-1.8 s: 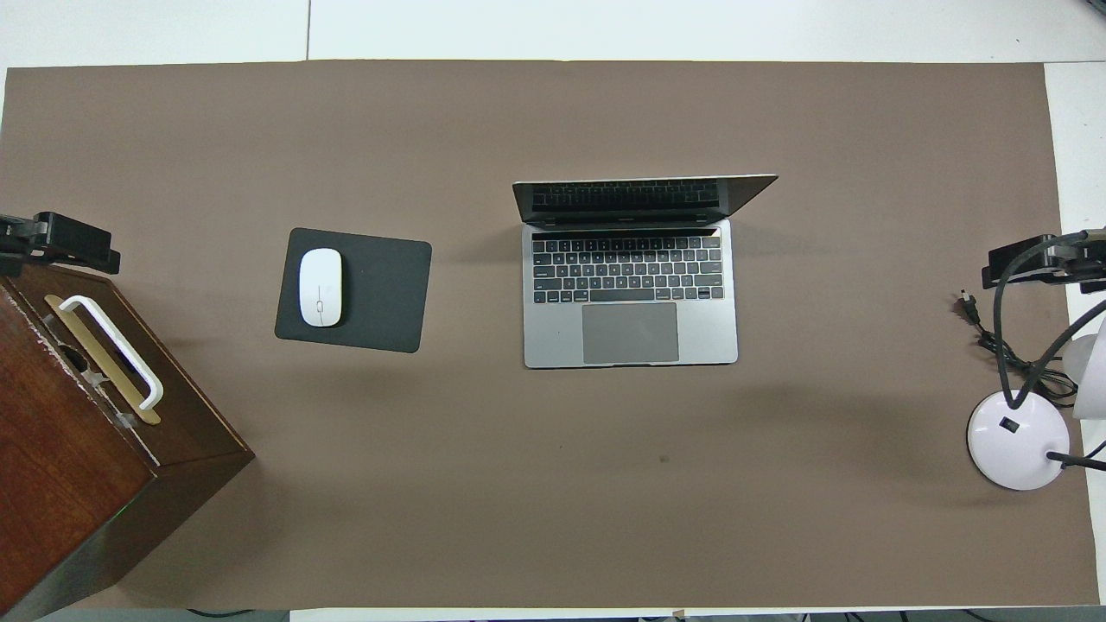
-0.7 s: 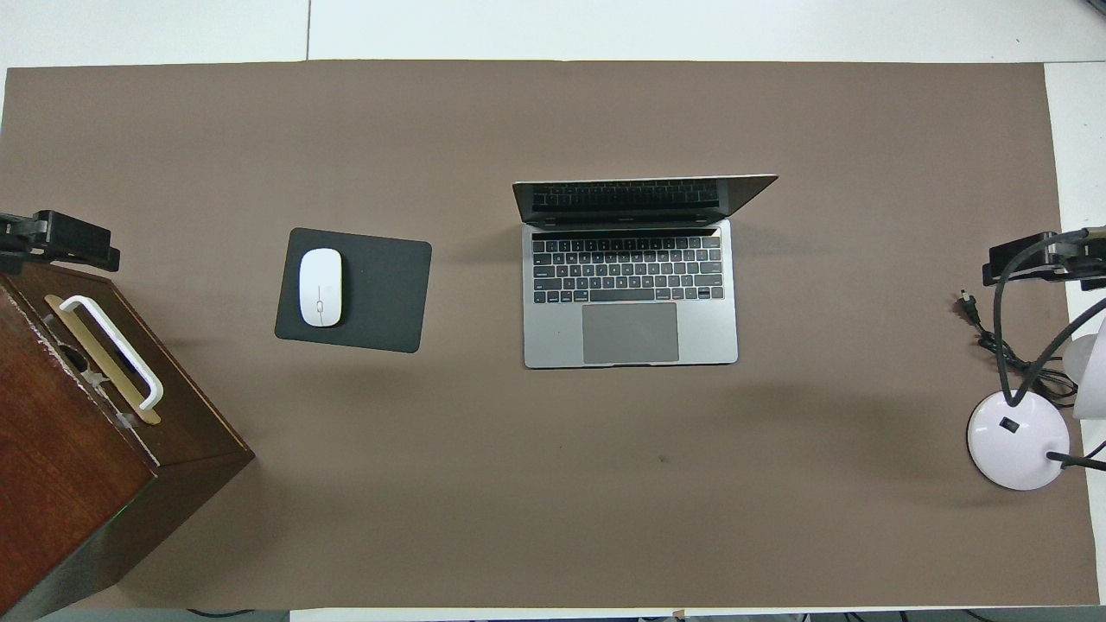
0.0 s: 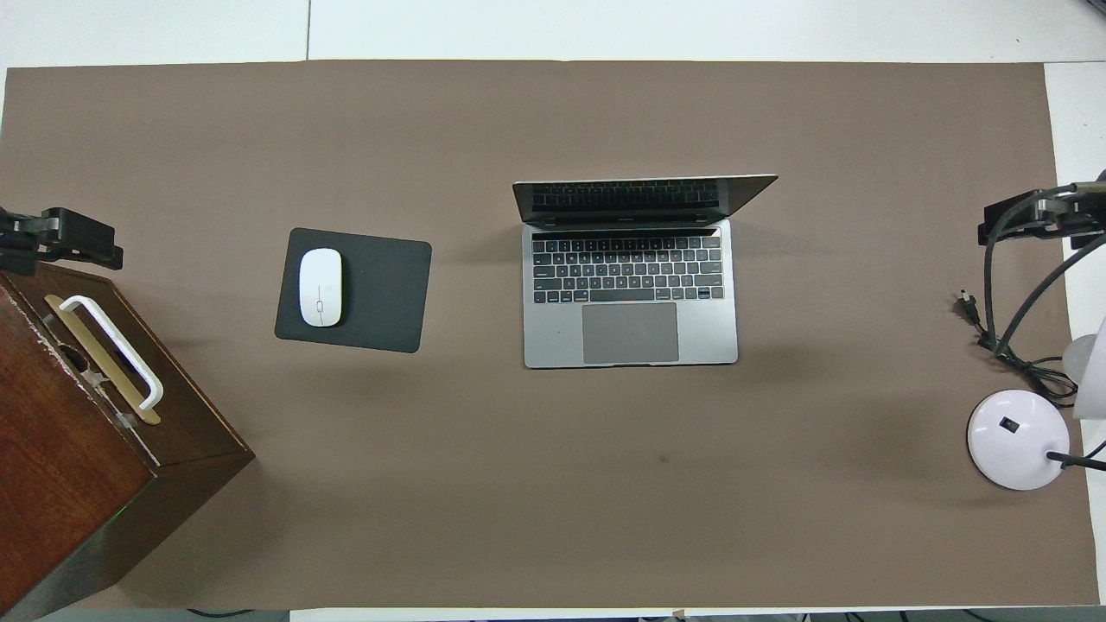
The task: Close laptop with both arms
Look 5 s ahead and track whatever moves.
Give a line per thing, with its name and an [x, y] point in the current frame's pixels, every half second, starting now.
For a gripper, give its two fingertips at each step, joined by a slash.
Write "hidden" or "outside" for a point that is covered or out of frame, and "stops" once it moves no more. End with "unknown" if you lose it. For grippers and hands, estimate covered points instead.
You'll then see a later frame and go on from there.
robot's left gripper: [112, 256]/[20, 263] [75, 256]/[67, 257] [103, 256]/[102, 256] [189, 254]/[188, 254] [292, 275]/[292, 275] [372, 305]/[371, 305] [437, 332]/[436, 332] [488, 339]/[487, 338] [515, 342]/[515, 342] [523, 341]/[522, 341] [533, 325]/[533, 325]
robot's right gripper: [1072, 238]/[985, 234] [1061, 186]/[977, 184] [1008, 133]/[936, 134] [948, 127]/[927, 128] [896, 132]/[895, 132] [825, 138]/[824, 138] [778, 146]/[777, 146] [764, 148]/[763, 148] [724, 157]/[724, 157] [688, 158]/[687, 158] [696, 138]/[695, 138]

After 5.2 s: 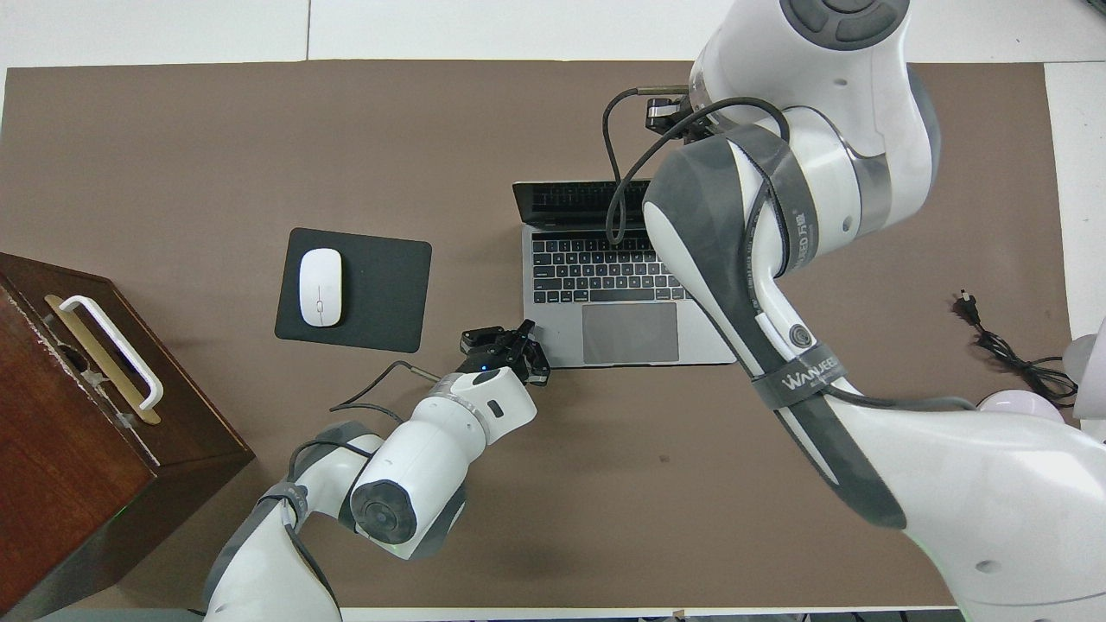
silver laptop: [633, 270] [633, 270] [633, 270] [633, 280] [633, 291] stops
robot's right gripper: [691, 136]/[691, 136] [688, 135]/[687, 135] [681, 158]/[681, 158] [666, 197]/[666, 197] [660, 234]/[659, 234] [656, 253]/[656, 253] [654, 267]/[653, 267] [653, 272]/[652, 272] stops

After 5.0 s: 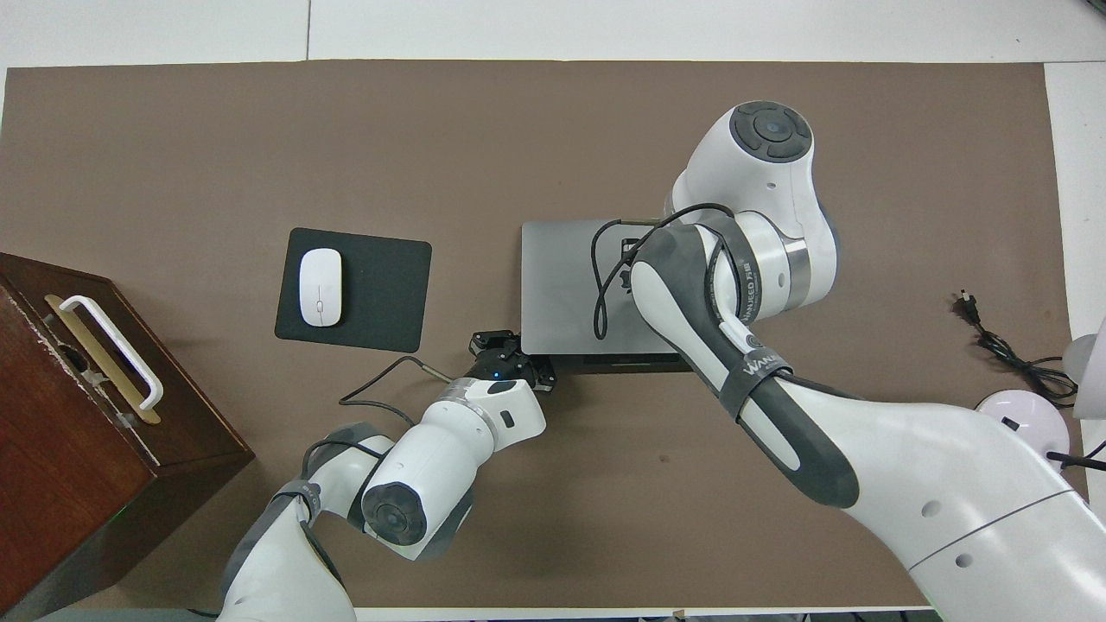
robot's left gripper: [535, 328]/[534, 327] [535, 327]/[534, 327] [534, 327]/[533, 326] [531, 326]/[531, 325] [523, 332]/[522, 331] [508, 360]/[507, 360] [442, 387]/[442, 387] [355, 395]/[355, 395] [235, 385]/[233, 385] [154, 364]/[95, 357] [108, 354]/[10, 352]
robot's right gripper: [653, 276]/[653, 276] [666, 262]/[666, 262] [871, 229]/[870, 229] [1016, 223]/[968, 225] [1084, 246]/[1000, 245] [1092, 258]/[1007, 258] [1085, 254]/[1000, 255] stops

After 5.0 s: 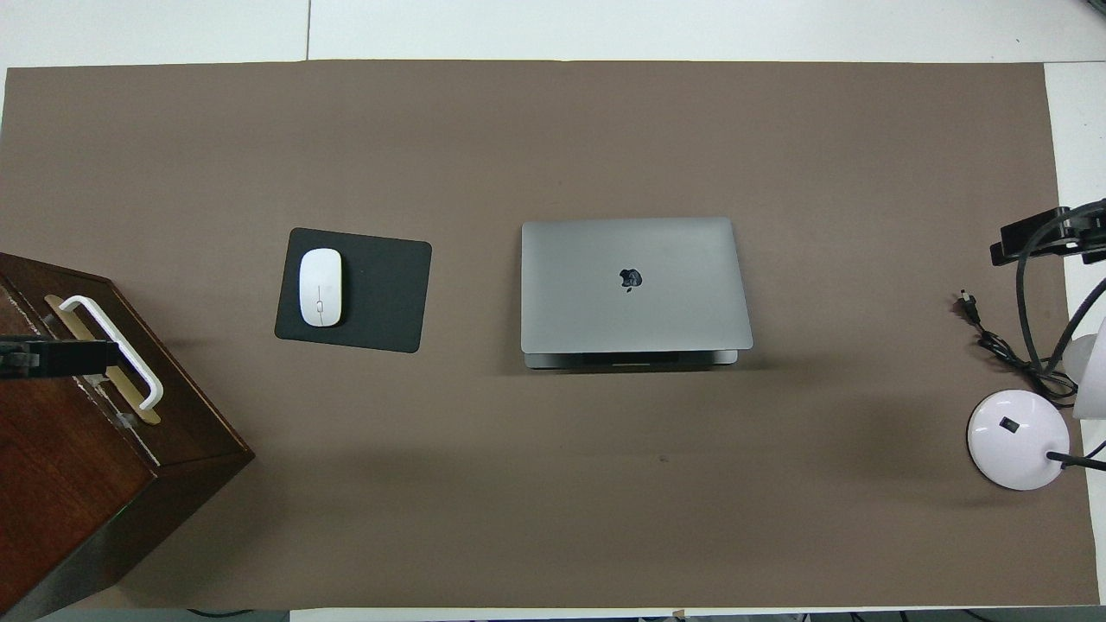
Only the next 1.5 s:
robot's left gripper: [108, 354]/[10, 352] [77, 296]/outside [106, 265]/[8, 263] [119, 261]/[23, 265]

